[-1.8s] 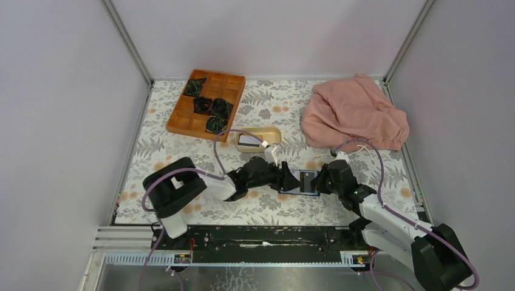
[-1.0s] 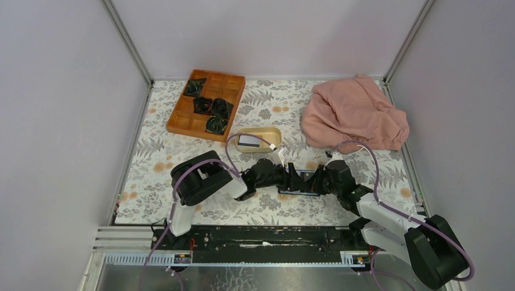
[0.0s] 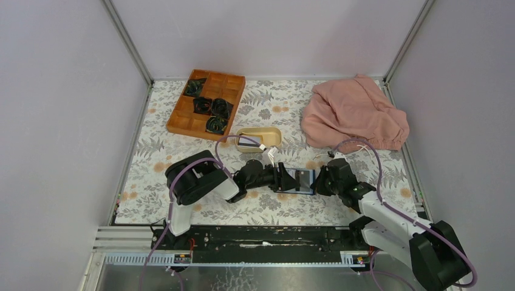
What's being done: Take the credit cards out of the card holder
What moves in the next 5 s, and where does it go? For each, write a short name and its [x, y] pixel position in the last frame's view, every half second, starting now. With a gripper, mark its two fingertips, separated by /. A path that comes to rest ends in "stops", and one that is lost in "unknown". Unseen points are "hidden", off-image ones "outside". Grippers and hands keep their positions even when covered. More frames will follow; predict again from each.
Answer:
black credit card: [303, 181] [299, 179] [299, 179] [299, 179] [298, 179] [289, 175] [285, 170] [289, 170] [288, 177] [285, 185] [284, 182]
robot's left gripper: [292, 182]/[299, 183] [292, 181]/[299, 182] [292, 181]/[300, 181] [297, 183]/[301, 183] [293, 186]/[294, 186] [289, 185]/[289, 185] [280, 179]/[280, 179] [284, 180]/[284, 180] [284, 181]/[285, 181] [281, 178]/[281, 180] [279, 176]/[279, 176]
robot's right gripper: [312, 186]/[312, 186] [309, 183]/[309, 183] [309, 183]/[309, 183] [308, 183]/[308, 183] [308, 183]/[308, 183] [308, 183]/[308, 183] [300, 182]/[308, 181] [292, 180]/[297, 178] [293, 180]/[293, 180] [289, 193]/[289, 193] [287, 197]/[290, 191]

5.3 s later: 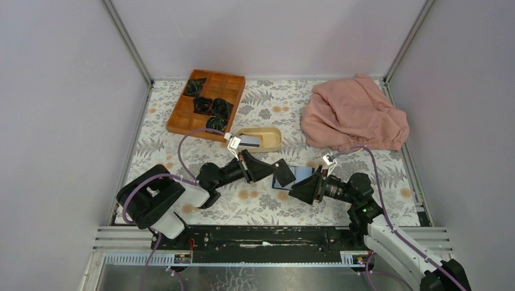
black credit card: [283, 172] [286, 174] [288, 178] [286, 188] [281, 186] [284, 180] [268, 156] [252, 138] stops
robot's left gripper: [278, 167]/[278, 167] [281, 170]/[281, 170] [281, 169]/[282, 172] [286, 175]/[286, 175] [282, 174]/[282, 174] [279, 168]/[281, 172] [242, 162]/[250, 161] [232, 162]/[241, 161] [230, 165]/[240, 164] [230, 166]/[242, 165] [234, 170]/[247, 170]
robot's right gripper: [289, 193]/[292, 186] [290, 186]/[292, 180] [291, 184]/[291, 184] [290, 192]/[290, 192] [289, 194]/[291, 188] [290, 188]/[290, 188] [275, 161]/[275, 161] [258, 141]/[258, 141] [258, 141]/[258, 141] [259, 140]/[259, 140] [262, 135]/[270, 133]

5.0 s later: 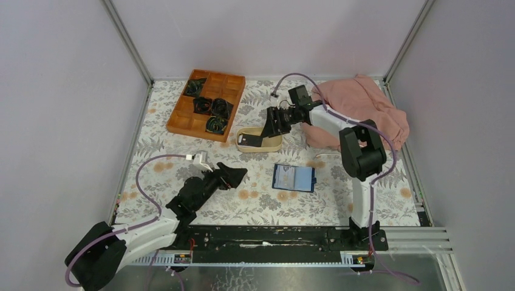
robot's left gripper: [233, 170]/[247, 169] [269, 176]/[269, 176] [282, 183]/[282, 183] [279, 183]/[279, 183] [280, 183]/[280, 183] [281, 184]/[281, 184] [281, 184]/[281, 184] [279, 184]/[279, 184] [278, 185]/[278, 185] [276, 180]/[276, 180] [274, 183]/[274, 183]
robot's right gripper: [261, 136]/[268, 135] [288, 157]/[288, 157] [297, 181]/[297, 181] [295, 181]/[295, 181] [292, 180]/[296, 180] [291, 180]/[292, 181] [289, 180]/[290, 180] [291, 180]/[291, 180] [298, 176]/[299, 176] [291, 179]/[294, 179] [289, 179]/[295, 180]

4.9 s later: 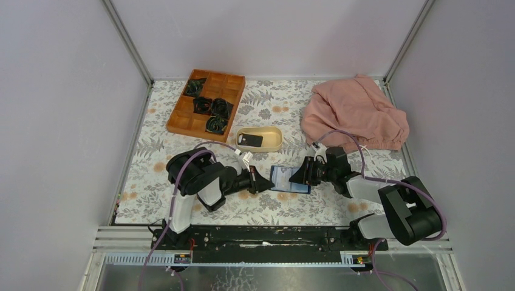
white credit card: [283, 178] [285, 178] [283, 178] [283, 178] [283, 178] [287, 178] [290, 177] [297, 170] [286, 188] [280, 198] [280, 194]
robot's left gripper: [273, 183]/[273, 183] [275, 183]/[275, 183] [275, 183]/[275, 183] [275, 183]/[275, 183] [275, 183]/[275, 183] [275, 183]/[275, 183] [275, 183]/[275, 183] [276, 181]/[283, 182] [281, 175]/[284, 179] [284, 181]/[285, 182] [283, 183]/[283, 183]
robot's right gripper: [290, 179]/[294, 179] [287, 178]/[293, 179] [286, 177]/[289, 177] [283, 179]/[286, 180] [282, 181]/[284, 181] [287, 180]/[289, 180] [292, 178]/[292, 178] [302, 171]/[302, 171] [295, 188]/[295, 188] [290, 198]/[290, 198] [288, 192]/[291, 189]

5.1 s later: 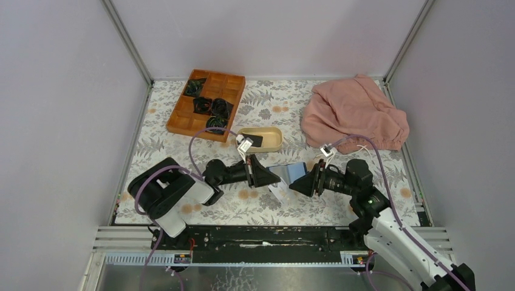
white credit card: [279, 192] [278, 171] [278, 170] [266, 153] [255, 136] [251, 136] stops
robot's left gripper: [281, 177]/[281, 177] [273, 159]/[273, 159] [273, 158]/[273, 158] [252, 154]/[257, 156] [234, 157]/[244, 156] [230, 159]/[243, 159] [235, 160]/[248, 160] [237, 161]/[249, 161] [251, 165]/[266, 168] [245, 163]/[261, 164] [243, 165]/[258, 166]
robot's right gripper: [290, 186]/[294, 182] [289, 178]/[293, 175] [289, 175]/[289, 175] [287, 171]/[287, 171] [263, 135]/[263, 135] [258, 136]/[258, 136] [255, 139]/[256, 139] [256, 130]/[261, 130] [273, 151]/[286, 148] [275, 185]/[291, 178] [278, 179]/[283, 176]

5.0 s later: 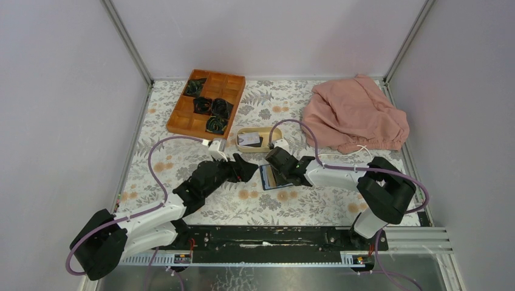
blue card holder: [281, 175] [281, 175] [281, 178] [284, 181] [281, 180] [284, 178] [287, 182] [288, 184] [291, 185] [293, 187] [287, 181]
robot's left gripper: [243, 165]/[258, 166] [248, 174]/[263, 175] [260, 173]/[269, 174] [268, 173]/[268, 173] [260, 169]/[265, 169] [272, 178]/[274, 178] [277, 178]/[279, 178] [281, 181]/[282, 182] [287, 188]/[288, 188] [293, 189]/[294, 189] [293, 188]/[294, 188]
robot's right gripper: [277, 179]/[283, 176] [277, 179]/[282, 177] [276, 181]/[278, 180] [278, 183]/[278, 183] [279, 181]/[279, 181] [279, 180]/[279, 180] [277, 183]/[289, 179] [287, 170]/[301, 168] [301, 182]/[301, 182] [291, 205]/[291, 205] [299, 197]/[299, 197]

